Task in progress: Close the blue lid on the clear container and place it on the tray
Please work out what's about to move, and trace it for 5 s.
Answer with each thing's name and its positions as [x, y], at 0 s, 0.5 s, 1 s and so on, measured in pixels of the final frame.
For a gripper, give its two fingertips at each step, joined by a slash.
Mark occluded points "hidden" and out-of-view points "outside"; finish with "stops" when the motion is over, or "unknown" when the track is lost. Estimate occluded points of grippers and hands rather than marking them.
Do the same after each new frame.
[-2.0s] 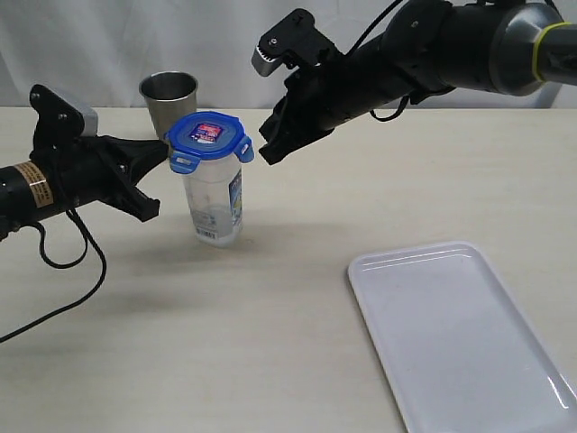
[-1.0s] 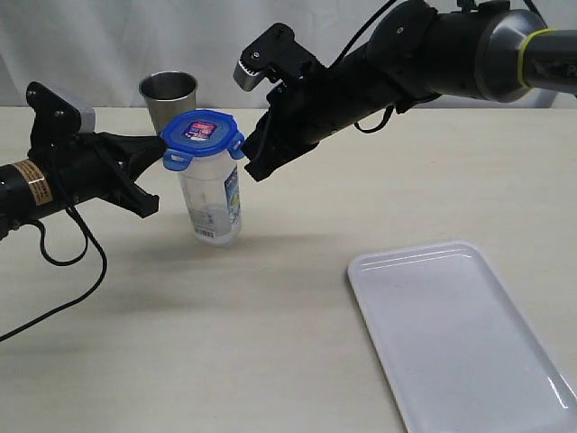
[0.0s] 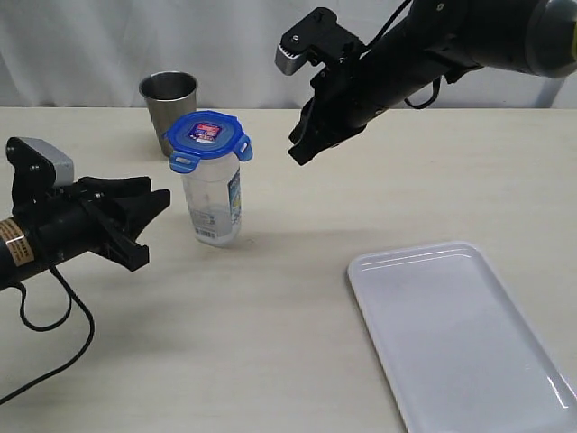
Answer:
robot's left gripper: [146, 181]/[171, 198] [171, 186]/[216, 225] [175, 181]/[220, 216] [164, 179]/[217, 214] [185, 181]/[237, 224] [184, 176]/[237, 216] [193, 167]/[245, 203] [197, 156]/[250, 191] [197, 155]/[250, 189] [195, 154]/[248, 187] [201, 159]/[242, 185]
robot's right gripper: [298, 142]/[300, 140] [300, 142]/[302, 140] [300, 140]/[302, 137] [300, 140]/[302, 137] [299, 138]/[301, 135] [282, 143]/[285, 142] [281, 145]/[284, 145] [280, 147]/[282, 146] [279, 149]/[282, 148] [279, 150]/[281, 149] [303, 142]/[306, 141]

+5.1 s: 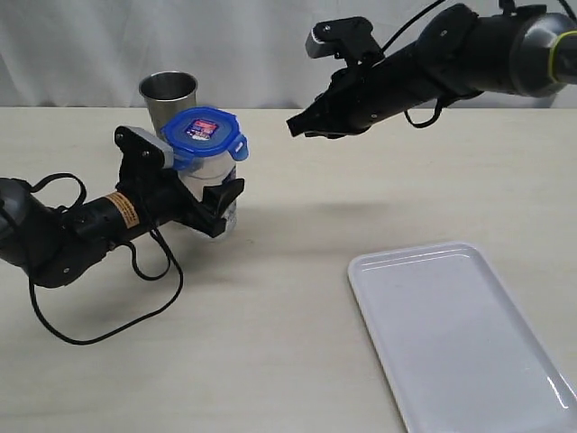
clear container with blue lid: [207, 171] [212, 201] [216, 225] [216, 224] [211, 224] [199, 222] [212, 222] stops
robot's left gripper: [205, 160]/[245, 188] [225, 184]/[246, 231] [242, 210]/[245, 263] [242, 208]/[246, 261] [238, 209]/[242, 262] [229, 207]/[234, 259] [237, 207]/[242, 259] [239, 206]/[244, 257] [239, 206]/[244, 257] [237, 206]/[243, 257] [234, 203]/[242, 252]
robot's right gripper: [308, 131]/[311, 130] [305, 120]/[321, 118] [238, 152]/[271, 153] [233, 178]/[266, 178] [232, 199]/[259, 198] [210, 204]/[232, 209] [218, 189]/[252, 186] [215, 137]/[241, 113] [235, 224]/[234, 181] [224, 229]/[221, 192] [220, 236]/[214, 201]

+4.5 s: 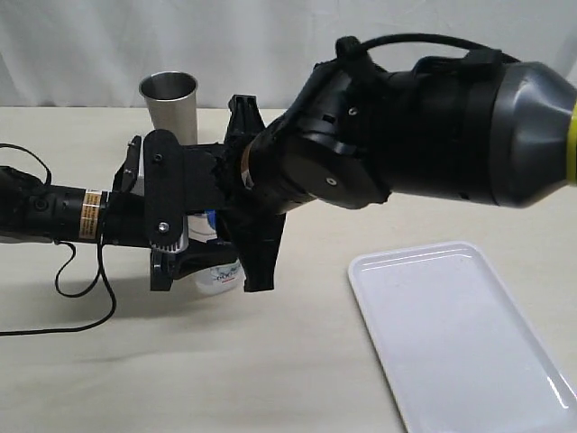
clear container with blue lid: [213, 222] [212, 220] [211, 218] [214, 217] [218, 217] [223, 217] [224, 218] [226, 219] [226, 218] [226, 219] [226, 224]
robot's left gripper: [237, 206]/[243, 257] [234, 203]/[242, 252] [231, 200]/[240, 248] [233, 197]/[243, 243] [237, 200]/[244, 247] [238, 200]/[245, 249] [235, 203]/[243, 251] stops
robot's right gripper: [224, 229]/[221, 192] [220, 236]/[214, 201] [210, 231]/[207, 199] [224, 213]/[231, 182] [237, 212]/[251, 184] [186, 140]/[227, 134] [214, 185]/[218, 184] [237, 173]/[245, 172] [198, 150]/[226, 146] [199, 171]/[232, 159] [207, 187]/[238, 173]

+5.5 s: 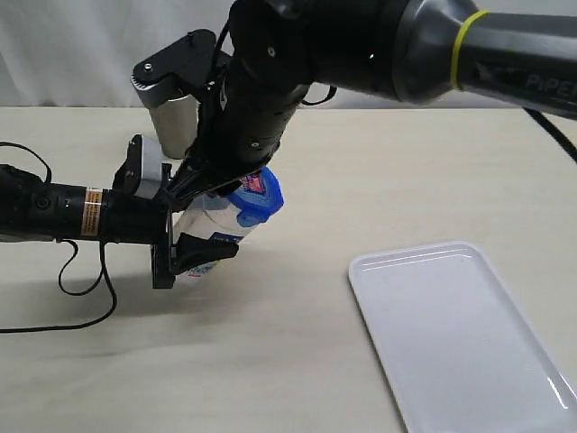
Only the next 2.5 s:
clear container with blue lid: [225, 220] [230, 217] [235, 221] [229, 237] [223, 252] [220, 262]
robot's left gripper: [233, 202]/[240, 252] [243, 182]/[240, 245] [250, 183]/[246, 246] [249, 193]/[242, 255] [246, 210]/[234, 270] [247, 191]/[245, 257]
robot's right gripper: [208, 187]/[235, 163] [234, 174]/[243, 133] [254, 199]/[258, 164] [248, 226]/[251, 193] [241, 251]/[243, 225] [232, 212]/[236, 187]

